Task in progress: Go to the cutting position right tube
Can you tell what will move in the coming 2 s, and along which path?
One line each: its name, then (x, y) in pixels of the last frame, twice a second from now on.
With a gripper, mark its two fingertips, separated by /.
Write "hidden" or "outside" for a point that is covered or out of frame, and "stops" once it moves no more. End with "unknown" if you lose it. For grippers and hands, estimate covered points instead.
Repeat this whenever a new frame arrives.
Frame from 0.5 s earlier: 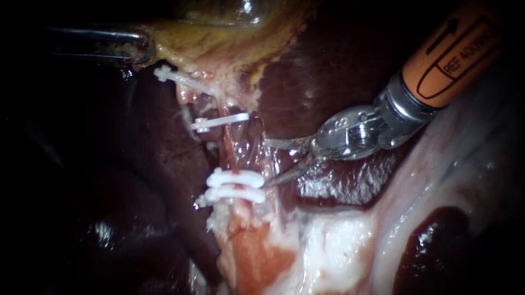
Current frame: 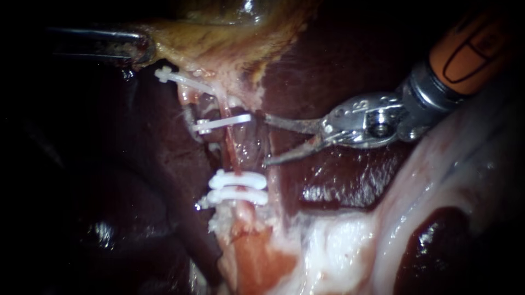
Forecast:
thin reddish tube with white clips: (234, 157) (233, 157) (233, 158) (232, 158) (219, 166)
right gripper: (256, 114)/(264, 162) (234, 120)/(233, 164) (213, 127)/(202, 166) (191, 134)/(171, 168) (165, 149)/(158, 189)

